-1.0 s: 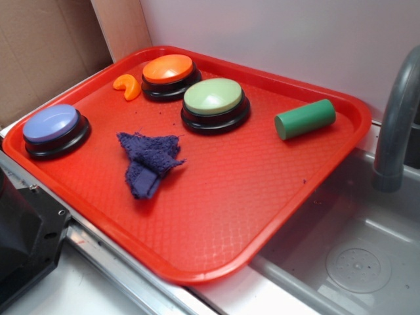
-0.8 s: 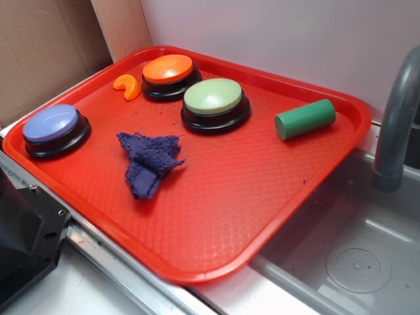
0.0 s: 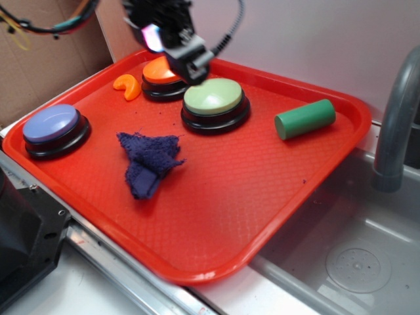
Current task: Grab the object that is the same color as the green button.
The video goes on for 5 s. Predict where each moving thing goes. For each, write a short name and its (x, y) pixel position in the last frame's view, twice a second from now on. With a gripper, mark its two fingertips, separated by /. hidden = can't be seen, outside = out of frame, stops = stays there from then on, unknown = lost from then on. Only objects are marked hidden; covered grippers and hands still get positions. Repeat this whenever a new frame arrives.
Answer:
green cylinder: (305, 119) (305, 119) (305, 119) (305, 119) (305, 119) (306, 122) (306, 122) (308, 124) (306, 123) (291, 115) (211, 44)
robot's right gripper: (156, 49)/(189, 69) (179, 56)/(208, 77) (246, 98)/(276, 123) (276, 101)/(304, 131) (282, 113)/(308, 138) (261, 98)/(276, 109) (256, 69)/(277, 83) (277, 109)/(306, 133) (284, 128)/(311, 152) (282, 131)/(304, 150) (192, 65)/(218, 82)

